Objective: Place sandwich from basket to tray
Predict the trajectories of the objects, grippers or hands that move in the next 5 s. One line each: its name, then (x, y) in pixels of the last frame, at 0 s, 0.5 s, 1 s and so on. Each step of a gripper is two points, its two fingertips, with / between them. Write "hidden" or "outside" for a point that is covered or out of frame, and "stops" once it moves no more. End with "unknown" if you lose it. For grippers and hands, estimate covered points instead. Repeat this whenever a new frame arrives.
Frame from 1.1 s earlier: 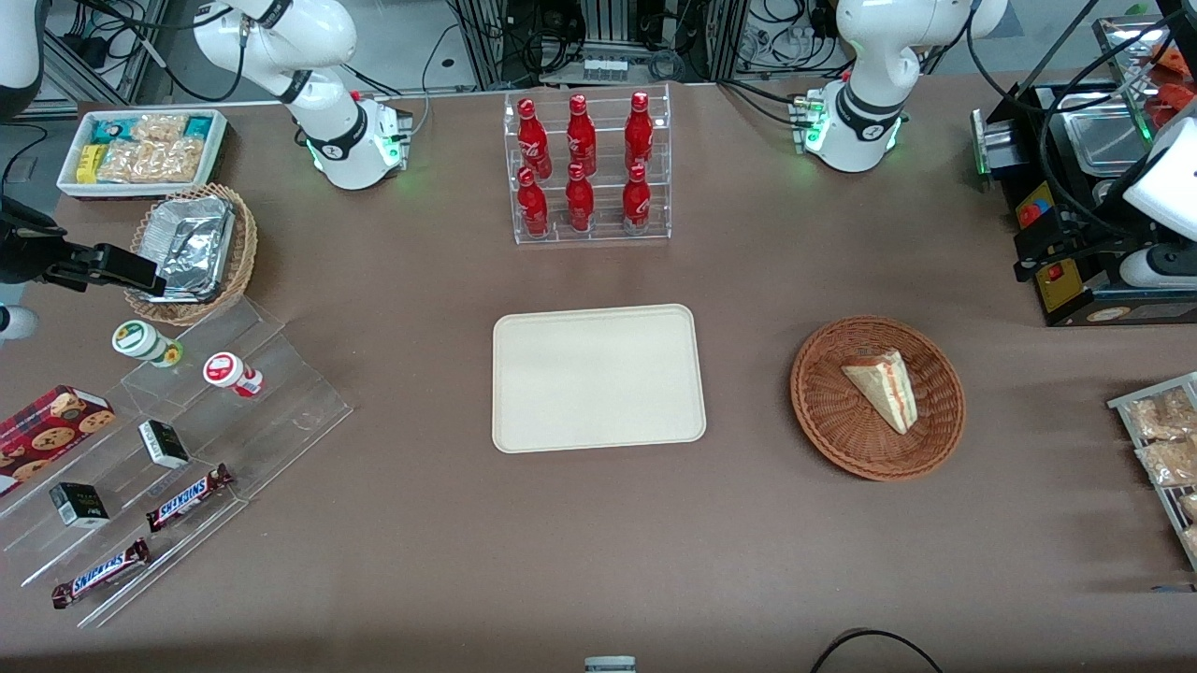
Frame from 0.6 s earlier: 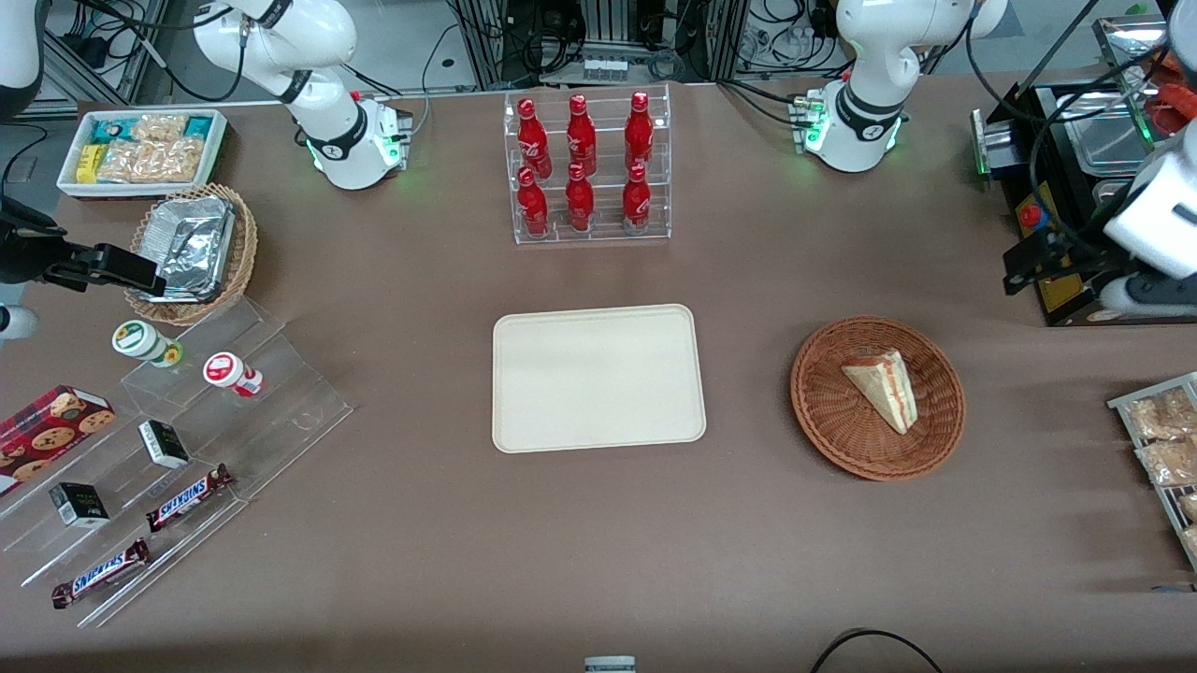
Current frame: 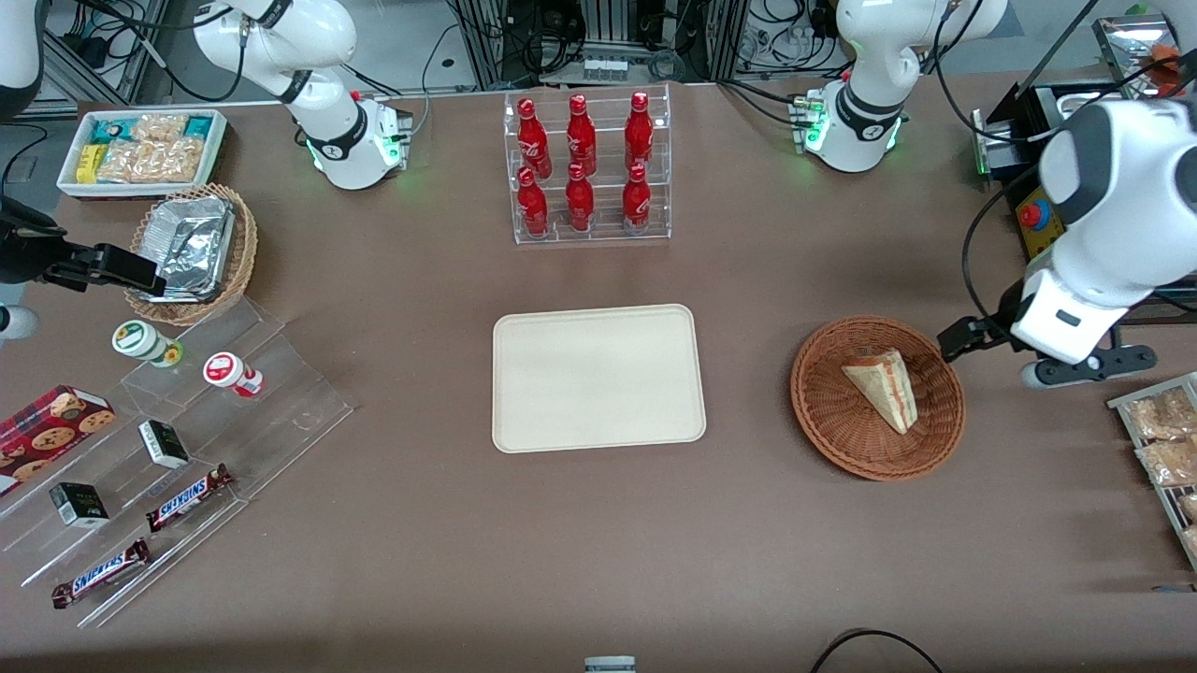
triangular sandwich: (885, 389) (885, 389) (885, 389) (885, 391) (886, 396) (839, 372) (789, 347) (690, 337) (624, 346) (603, 351) (596, 355)
gripper: (948, 357)/(1011, 346) (912, 370)/(960, 348) (880, 375)/(923, 352) (867, 384)/(906, 362) (878, 384)/(892, 375) (896, 353)/(904, 349) (801, 321)/(811, 318) (667, 301)/(677, 300) (609, 319)/(618, 319) (594, 322)/(603, 322) (590, 336)/(598, 336)

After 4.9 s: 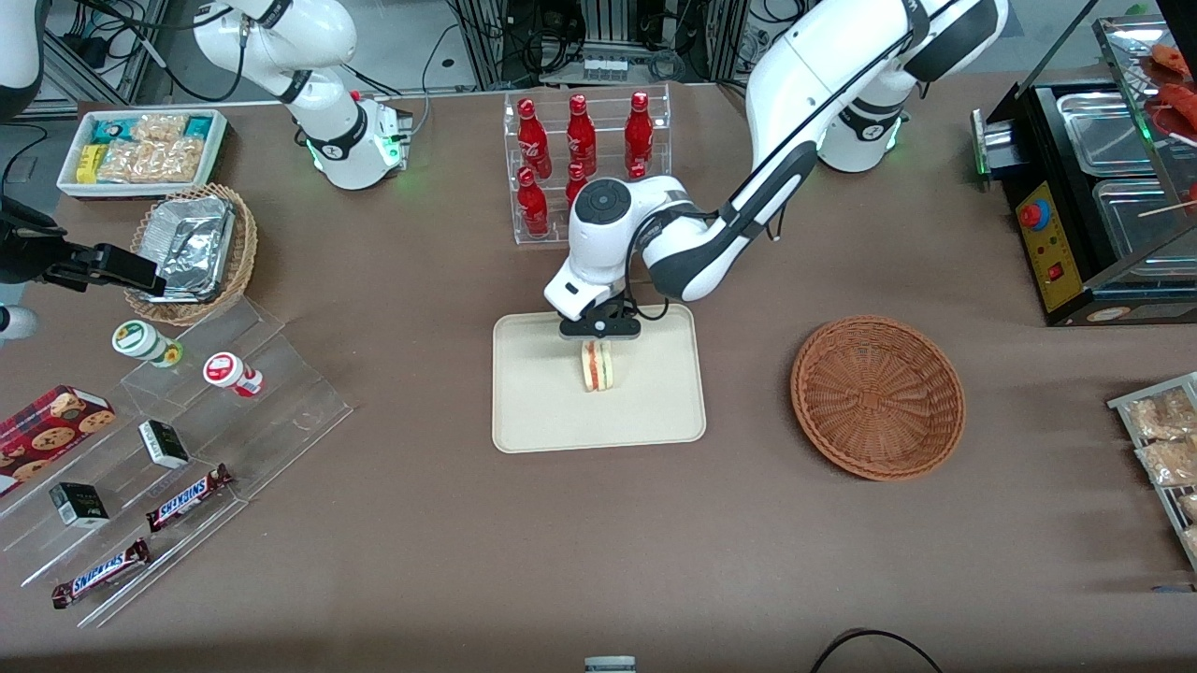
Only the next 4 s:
gripper: (591, 333)/(599, 333) (575, 341)/(608, 339) (590, 334)/(644, 322) (682, 297)/(744, 277) (844, 258)/(918, 246) (973, 235)/(1054, 231) (985, 239)/(1068, 240) (1014, 262)/(1102, 261) (1039, 251)/(1126, 246)

